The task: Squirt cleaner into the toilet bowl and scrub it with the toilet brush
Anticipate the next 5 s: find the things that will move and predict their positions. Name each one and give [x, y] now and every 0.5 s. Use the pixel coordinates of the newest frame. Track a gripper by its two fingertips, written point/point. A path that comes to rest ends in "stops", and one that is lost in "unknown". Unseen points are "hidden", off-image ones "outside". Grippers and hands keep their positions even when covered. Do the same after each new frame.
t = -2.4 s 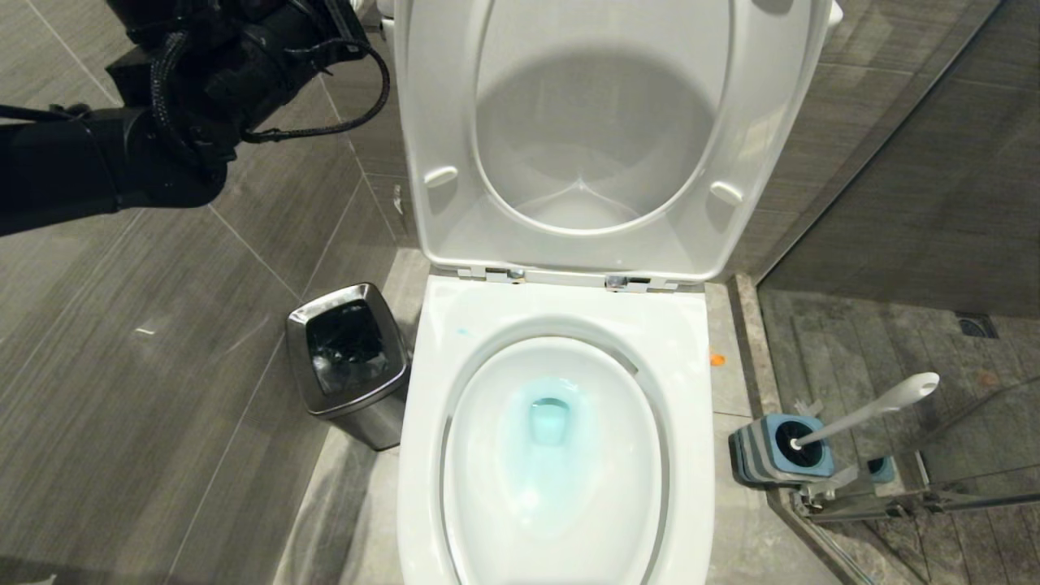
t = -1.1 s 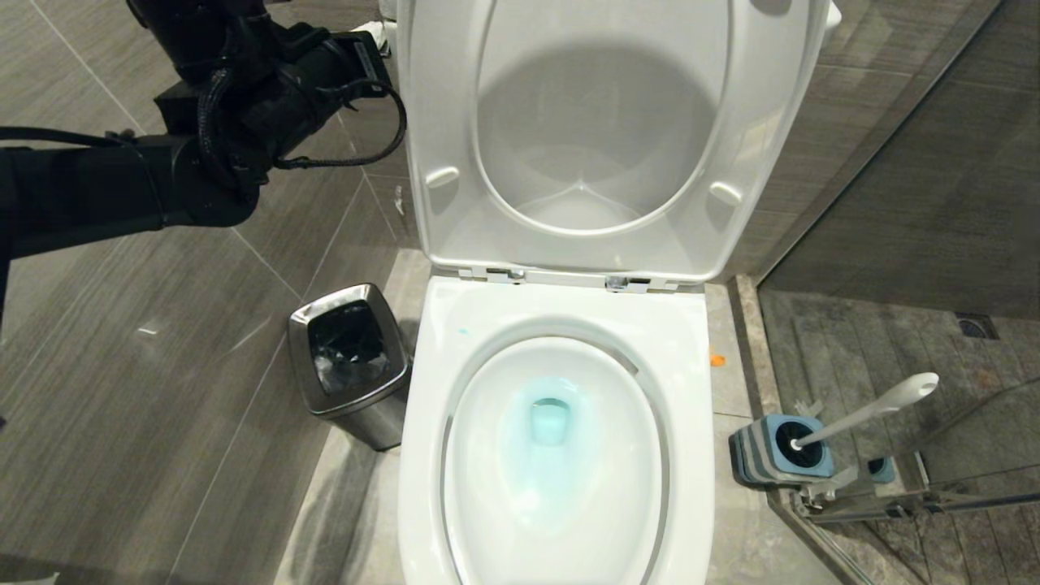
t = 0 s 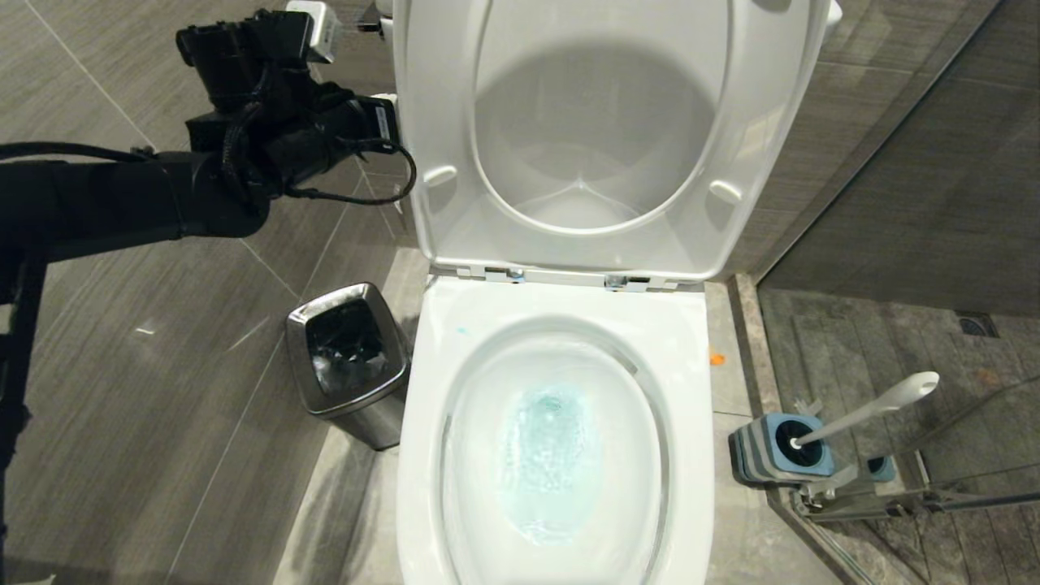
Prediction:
robot's left gripper: [391, 96]/[393, 96] [355, 67]/[357, 67] [304, 2]/[307, 2] outside outside outside outside outside outside outside outside

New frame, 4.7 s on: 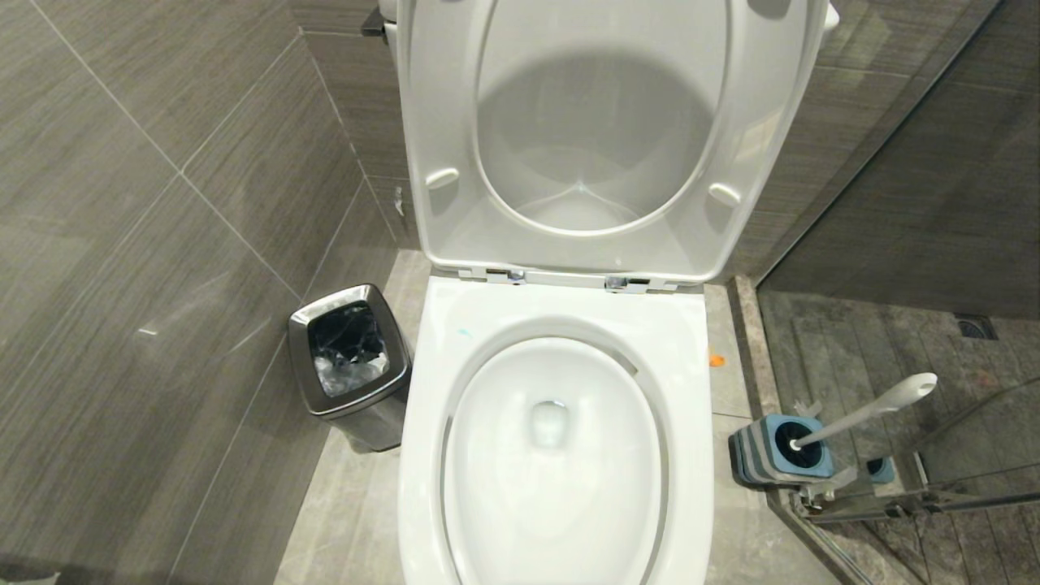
white toilet seat: [601, 80] [601, 80] [601, 80] [601, 80] [601, 80] [601, 80] [601, 79] [601, 78] [601, 78] [598, 90] [592, 111]
metal flush lever: [375, 24] [375, 24] [375, 24] [375, 24] [375, 24] [375, 24] [375, 24] [374, 21] [374, 21] [381, 39] [393, 68]

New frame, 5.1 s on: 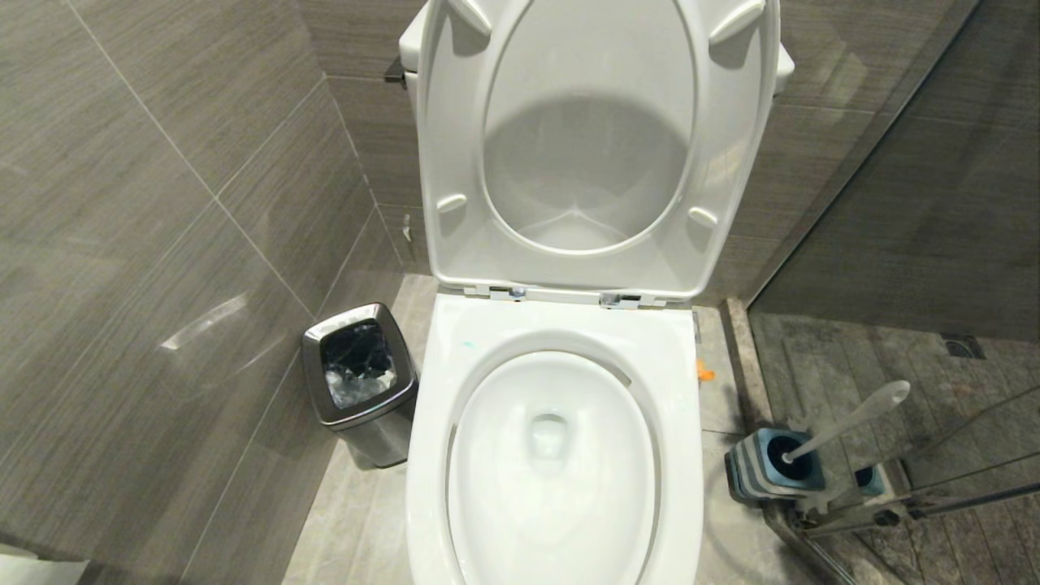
robot's right gripper: outside outside outside outside outside outside outside [973, 62]/[974, 63] outside outside outside

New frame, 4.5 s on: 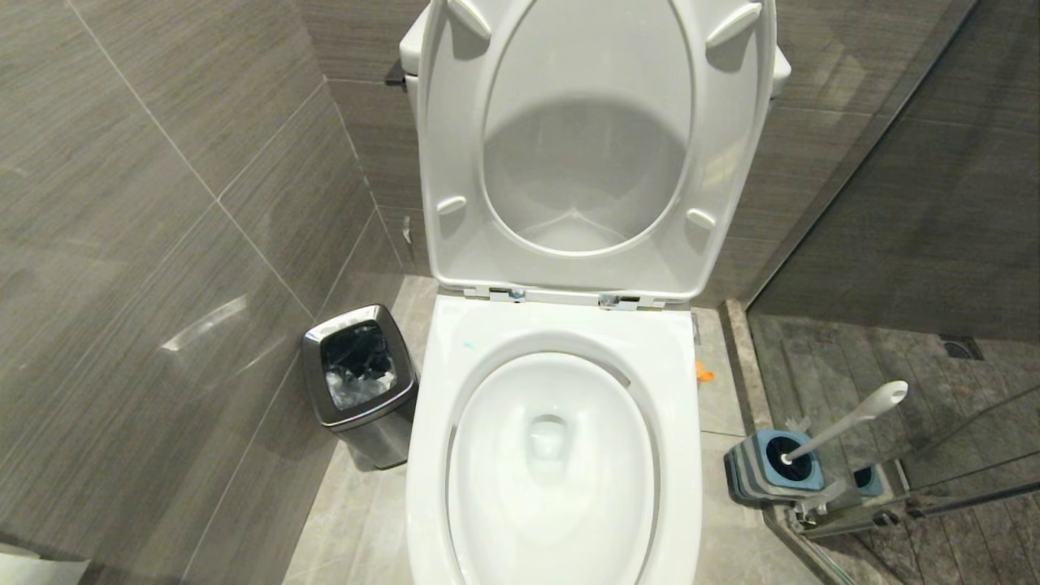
robot's left gripper: outside outside outside outside outside [159, 131]/[161, 131] outside outside outside [355, 7]/[357, 6] [376, 18]/[378, 17]

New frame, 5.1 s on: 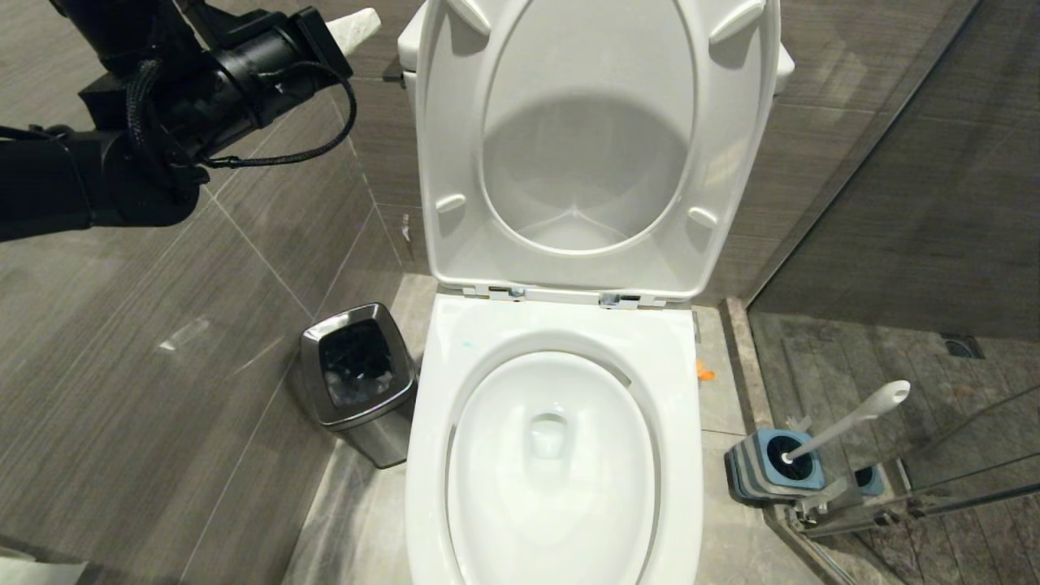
white toilet seat: [591, 114] [591, 114] [591, 114] [591, 114] [593, 115] [592, 114] [592, 115] [594, 117] [596, 121] [603, 136] [609, 176]
robot's left gripper: [377, 18]/[378, 18] [396, 26]/[398, 25] [415, 46]/[416, 45] [423, 55]/[425, 55] [418, 61]/[419, 61] [407, 72]/[408, 72] [404, 78]/[405, 78] [420, 88]/[421, 88] [427, 90]/[428, 90] [424, 124]/[425, 124] [400, 170]/[400, 169]

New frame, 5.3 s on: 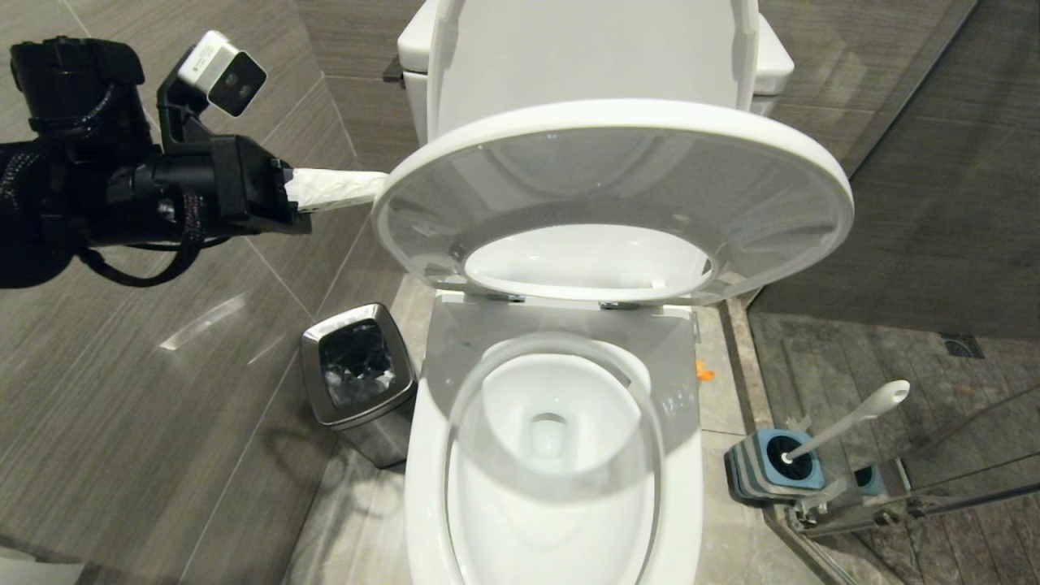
white toilet seat: [611, 203] [604, 289] [597, 375] [593, 422] [590, 439] [588, 450] [585, 455] [583, 459] stops
robot's left gripper: [393, 188]/[393, 188] [379, 283]/[379, 282] [363, 362]/[363, 362] [360, 401]/[360, 401] [329, 347]/[329, 347] [318, 172]/[319, 171] [345, 40]/[347, 39] outside outside outside outside

